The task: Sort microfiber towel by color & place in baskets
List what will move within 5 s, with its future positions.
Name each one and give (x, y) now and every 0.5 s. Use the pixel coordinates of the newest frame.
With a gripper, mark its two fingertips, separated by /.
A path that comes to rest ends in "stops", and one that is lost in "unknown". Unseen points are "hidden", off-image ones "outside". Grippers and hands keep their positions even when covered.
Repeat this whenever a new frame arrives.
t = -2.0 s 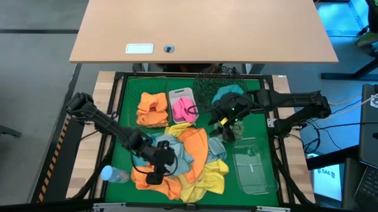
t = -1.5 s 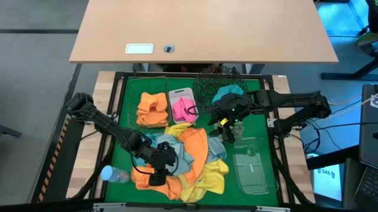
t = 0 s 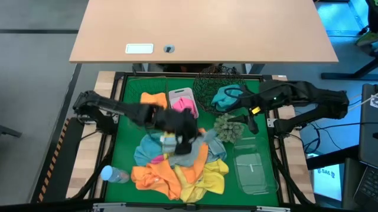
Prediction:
grey-blue towel: (190, 148) (202, 118) (214, 87) (213, 91) (212, 95) (211, 99) stops
robot's left gripper: (203, 135)/(203, 135) (217, 71)/(217, 71) (228, 68)/(228, 68) (225, 89)/(225, 90) (221, 87)/(223, 92) (206, 79)/(209, 85) (190, 101)/(190, 108) (168, 118)/(167, 126) (163, 134)/(162, 142) (165, 137)/(164, 144) (165, 137)/(164, 144)
robot's right gripper: (227, 120)/(226, 110) (227, 120)/(226, 110) (227, 120)/(225, 110) (227, 120)/(225, 110) (227, 120)/(225, 110) (227, 120)/(225, 110) (221, 127)/(219, 118) (214, 146)/(212, 137) (205, 164)/(200, 156) (204, 166)/(200, 158) (204, 164)/(202, 160)

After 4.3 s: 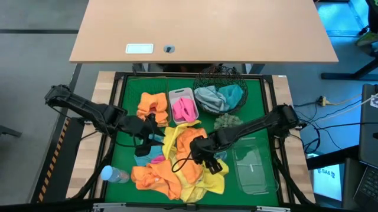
orange towel: (193, 153) (192, 153) (191, 153) (184, 147) (164, 127) (153, 106) (154, 109) stops
robot's left gripper: (165, 137)/(164, 144) (165, 137)/(164, 144) (165, 137)/(164, 144) (163, 135)/(162, 143) (151, 126)/(148, 133) (147, 123)/(144, 130) (147, 123)/(144, 131) (147, 123)/(144, 131) (147, 123)/(144, 131) (157, 123)/(156, 131) (169, 123)/(169, 131)
robot's right gripper: (203, 166)/(199, 158) (204, 166)/(201, 159) (202, 162)/(201, 162) (186, 151)/(186, 151) (157, 108)/(157, 108) (150, 78)/(150, 78) (150, 90)/(150, 89) (154, 97)/(154, 95) (155, 99)/(156, 90) (177, 93)/(177, 82) (202, 101)/(201, 91)

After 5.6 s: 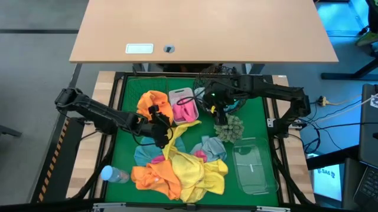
robot's left gripper: (170, 119)/(172, 126) (170, 117)/(172, 124) (169, 119)/(170, 121) (171, 120)/(171, 120) (166, 112)/(166, 112) (147, 103)/(147, 103) (145, 103)/(147, 105) (149, 101)/(153, 106) (153, 133)/(154, 138) (155, 155)/(155, 162) (153, 164)/(153, 171)
robot's right gripper: (209, 115)/(208, 105) (216, 117)/(216, 108) (217, 118)/(217, 109) (216, 118)/(216, 109) (216, 118)/(216, 109) (213, 118)/(214, 109) (213, 127)/(212, 118) (214, 137)/(212, 127) stops

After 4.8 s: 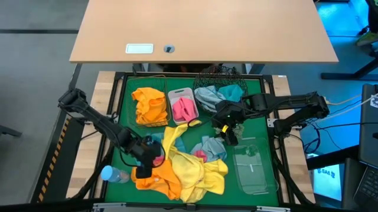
orange towel: (157, 179) (157, 179) (159, 172) (162, 158) (163, 133) (148, 93) (144, 92) (150, 105) stops
robot's left gripper: (154, 160)/(154, 166) (154, 165)/(154, 171) (155, 169)/(155, 169) (161, 147)/(161, 147) (155, 107)/(155, 107) (126, 61)/(126, 61) (138, 76)/(138, 76) (141, 101)/(142, 101) (140, 106)/(140, 107) (142, 105)/(145, 109) (145, 108)/(147, 112)
robot's right gripper: (214, 137)/(212, 128) (214, 137)/(212, 128) (214, 137)/(212, 127) (214, 137)/(212, 128) (212, 137)/(210, 127) (210, 138)/(207, 128) (199, 140)/(197, 131) (185, 143)/(183, 134) (178, 145)/(176, 136) (175, 142)/(173, 133) (174, 139)/(173, 138)

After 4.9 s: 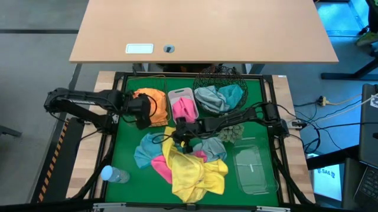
yellow towel: (174, 144) (177, 146) (194, 143) (233, 152) (258, 159) (250, 165) (244, 169) (246, 169) stops
robot's left gripper: (144, 107)/(147, 112) (146, 110)/(148, 115) (157, 109)/(159, 114) (168, 115)/(169, 120) (180, 123)/(181, 128) (191, 133)/(191, 139) (191, 136)/(192, 141) (186, 154)/(185, 160) (179, 165)/(180, 170) (175, 159)/(178, 162) (175, 160)/(178, 163)
robot's right gripper: (174, 139)/(174, 137) (177, 139)/(177, 139) (200, 135)/(200, 135) (238, 144)/(238, 144) (262, 156)/(262, 156) (256, 158)/(256, 157) (237, 169)/(237, 168) (248, 162)/(248, 162) (251, 166)/(251, 162) (252, 173)/(251, 165) (244, 171)/(241, 162)

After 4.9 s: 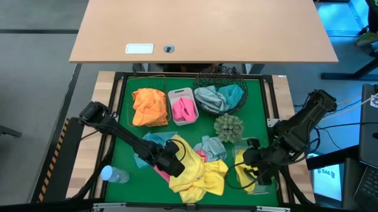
yellow towel: (187, 165) (190, 165) (196, 165) (207, 167) (207, 168) (212, 167) (225, 164) (250, 159) (256, 159) (253, 162) (251, 165)
robot's left gripper: (175, 159)/(178, 163) (184, 165)/(184, 165) (196, 158)/(196, 158) (204, 158)/(204, 158) (204, 158)/(204, 158) (204, 157)/(204, 158) (205, 153)/(205, 157) stops
robot's right gripper: (246, 172)/(244, 163) (237, 162)/(236, 153) (227, 160)/(226, 151) (212, 160)/(209, 152) (206, 163)/(202, 155) (204, 162)/(203, 162) (225, 159)/(225, 158) (259, 151)/(259, 151) (266, 144)/(266, 144) (251, 154)/(251, 154) (247, 156)/(247, 155)

